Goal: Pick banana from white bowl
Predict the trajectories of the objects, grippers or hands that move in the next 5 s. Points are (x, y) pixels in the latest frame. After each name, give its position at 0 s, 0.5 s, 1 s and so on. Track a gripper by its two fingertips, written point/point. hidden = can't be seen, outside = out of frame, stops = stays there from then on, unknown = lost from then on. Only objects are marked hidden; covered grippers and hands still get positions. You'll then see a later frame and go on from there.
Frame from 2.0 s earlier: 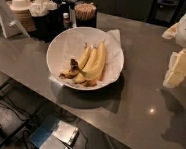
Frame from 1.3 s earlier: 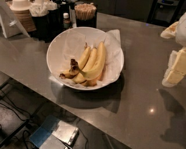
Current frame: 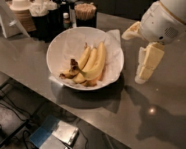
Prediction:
robot gripper: (139, 81)/(123, 37) (129, 84)/(127, 43) (116, 81)/(128, 51) (111, 82)/(125, 51) (100, 80)/(119, 51) (88, 79)/(111, 54) (79, 85)/(102, 61) (75, 86)/(97, 62) (71, 86)/(92, 63) (67, 84)/(87, 64) (64, 79)/(85, 62)

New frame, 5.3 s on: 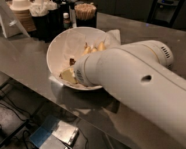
yellow banana with thick dark stem: (96, 65) (100, 64) (104, 62) (104, 56) (102, 47) (98, 43) (97, 60) (111, 75) (141, 82) (167, 85) (169, 89)
white bowl with paper liner: (85, 58) (86, 58) (87, 58) (88, 57) (89, 56) stops
robot gripper: (62, 75)/(83, 62) (71, 71)/(84, 61) (79, 66)/(86, 61) (84, 52)/(90, 48) (86, 34)/(92, 32) (86, 24)/(92, 22) (85, 42)/(89, 39) (115, 62)/(119, 58) outside outside outside

